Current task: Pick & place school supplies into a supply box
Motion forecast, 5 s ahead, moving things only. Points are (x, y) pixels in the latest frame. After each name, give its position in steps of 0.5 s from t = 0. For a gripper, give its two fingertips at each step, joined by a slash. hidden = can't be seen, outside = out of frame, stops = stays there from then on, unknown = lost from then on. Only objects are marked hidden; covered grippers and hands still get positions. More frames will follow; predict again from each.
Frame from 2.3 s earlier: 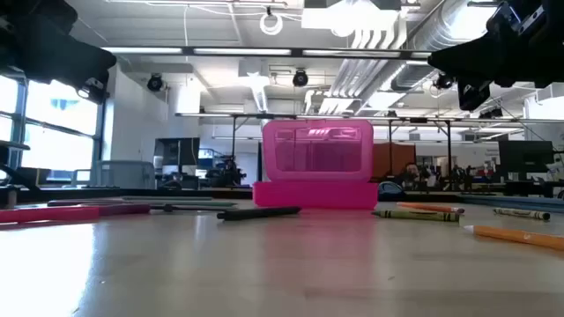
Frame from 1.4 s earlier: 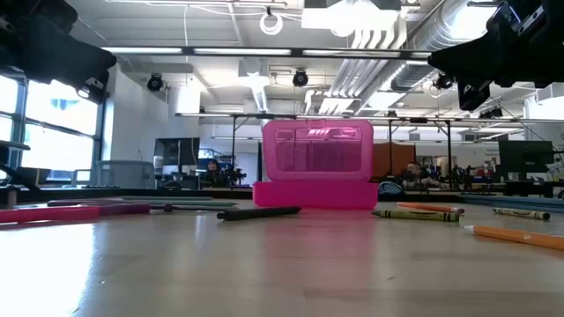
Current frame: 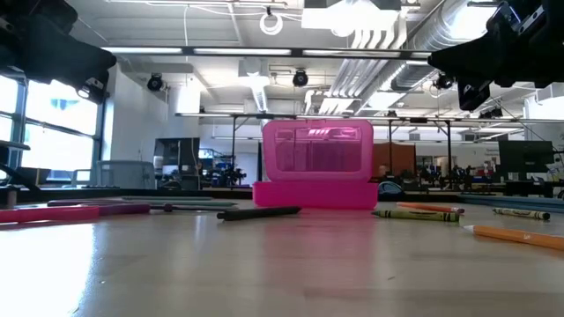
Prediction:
robot's left gripper: (116, 61)/(109, 56) (116, 61)/(109, 56) (116, 61)/(109, 56) (116, 61)/(109, 56) (116, 61)/(109, 56) (116, 61)/(109, 56) (135, 47)/(131, 42) (143, 41)/(142, 36) (153, 12)/(155, 10) (197, 22)/(199, 20) (206, 110)/(206, 108)
robot's right gripper: (431, 56)/(431, 56) (431, 56)/(431, 56) (431, 56)/(431, 56) (431, 56)/(431, 56) (431, 56)/(431, 56) (431, 56)/(431, 56) (431, 56)/(431, 56) (430, 56)/(430, 56) (428, 39)/(428, 39) (430, 24)/(430, 24) (423, 40)/(423, 40)

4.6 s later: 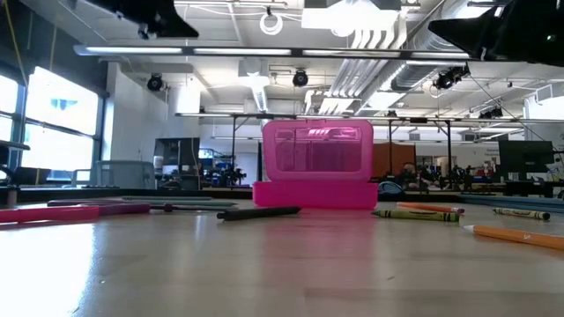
robot's left gripper: (200, 39)/(202, 37) (211, 121)/(211, 119) (213, 168)/(214, 167) (200, 183)/(203, 182) (196, 171)/(197, 171) (195, 193)/(196, 194) (198, 192)/(199, 192) (211, 180)/(212, 181) (216, 174)/(217, 174) (207, 176)/(212, 177) (183, 190)/(188, 193)
robot's right gripper: (429, 25)/(429, 25) (422, 45)/(422, 45) stops

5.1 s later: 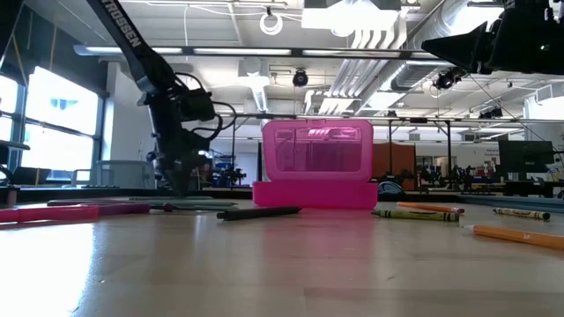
gray pencil: (171, 198) (173, 198) (196, 199) (211, 200) (213, 201) (212, 201) (211, 201) (210, 202) (210, 202) (206, 198) (213, 164)
green pencil: (183, 203) (183, 203) (183, 203) (183, 203) (183, 203) (184, 203) (186, 203) (190, 204) (202, 205) (215, 206) (221, 207)
robot's left gripper: (183, 191)/(188, 194) (187, 198)/(191, 198) (211, 199)/(213, 199) (223, 209)/(230, 210) (224, 220)/(233, 221) (219, 227)/(228, 226) (220, 226)/(229, 225) (223, 223)/(231, 223) (222, 226)/(229, 226) (228, 216)/(229, 216) (231, 163)/(232, 163)
robot's right gripper: (422, 45)/(422, 45) (422, 45)/(422, 45) (422, 44)/(422, 44) (422, 45)/(422, 45) (422, 44)/(422, 44) (422, 45)/(422, 45) (421, 49)/(421, 49) (420, 60)/(420, 60) (420, 75)/(420, 75) stops

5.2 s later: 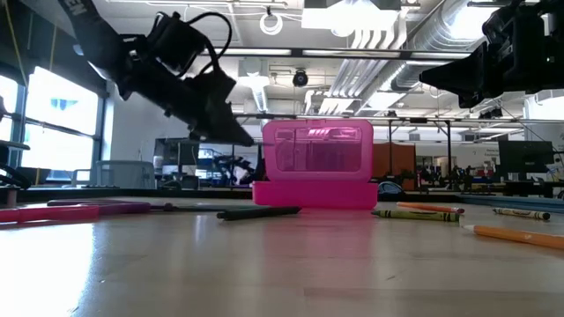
pink plastic supply box: (316, 166) (316, 166) (316, 165) (316, 163) (315, 157) (313, 157) (311, 165) (311, 165) (307, 164) (300, 163) (293, 163)
gray pencil: (220, 142) (269, 145) (305, 162) (317, 169) hidden hidden hidden hidden hidden hidden hidden
orange pencil: (430, 208) (430, 208) (430, 208) (430, 208) (430, 208) (430, 208) (430, 208) (433, 208) (423, 189) (379, 157) (323, 151)
robot's left gripper: (252, 144)/(253, 143) (304, 144)/(305, 143) (343, 174)/(345, 174) (335, 174)/(340, 175) (339, 107)/(341, 105) (314, 130)/(317, 129) (316, 81)/(319, 79) (311, 63)/(314, 60) (308, 47)/(310, 44) outside outside
robot's right gripper: (421, 76)/(421, 76) (419, 78)/(419, 78) (419, 78)/(419, 78) (423, 72)/(423, 72) (424, 132)/(423, 134) (422, 155)/(427, 157) (410, 181)/(417, 180) (414, 219)/(424, 218) (411, 212)/(412, 212) (356, 120)/(356, 120) (294, 167)/(294, 167)

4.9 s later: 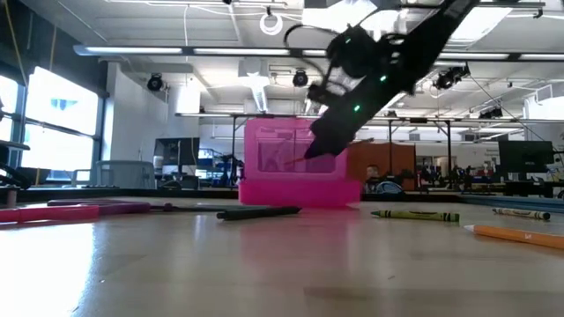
pink plastic supply box: (298, 163) (276, 163) (254, 164) (252, 164) (264, 163) (272, 163) (285, 164) stops
orange pencil: (329, 151) (298, 149) (267, 147) (267, 173) hidden hidden hidden hidden hidden hidden hidden
robot's left gripper: outside outside outside outside outside outside outside (244, 11)/(244, 2) (190, 2)/outside outside outside
robot's right gripper: (303, 158)/(303, 158) (267, 180)/(267, 180) (251, 148)/(251, 148) (258, 180)/(258, 180) (264, 183)/(263, 180) (296, 200)/(295, 199) (283, 176)/(283, 176) (297, 115)/(296, 114) (306, 53)/(297, 58) (277, 108)/(266, 107) (252, 202)/(241, 197)

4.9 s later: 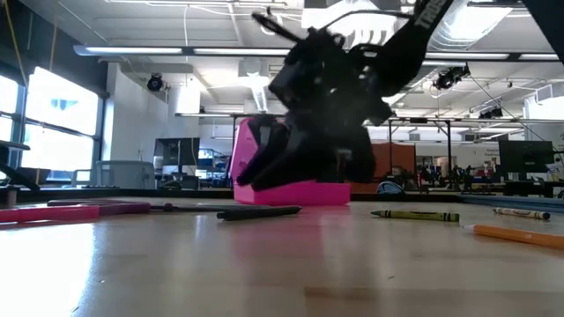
pink plastic supply box: (285, 164) (285, 164) (285, 164) (285, 164) (285, 164) (285, 164) (285, 164) (285, 164) (290, 164) (301, 166) (313, 167)
green pencil: (222, 208) (222, 208) (222, 208) (222, 208) (222, 208) (222, 208) (222, 208) (222, 208) (224, 203) (230, 190) (236, 178)
black pen: (259, 212) (259, 212) (259, 207) (266, 194) (273, 180) hidden hidden hidden hidden hidden hidden
robot's right gripper: (252, 188)/(241, 183) (262, 242)/(252, 239) (253, 199)/(252, 199) (275, 115)/(274, 114) (275, 177)/(275, 176) (275, 175)/(274, 172) (258, 117)/(256, 116) (228, 179)/(228, 175) (236, 215)/(236, 212) (240, 227)/(240, 226) (244, 178)/(244, 178)

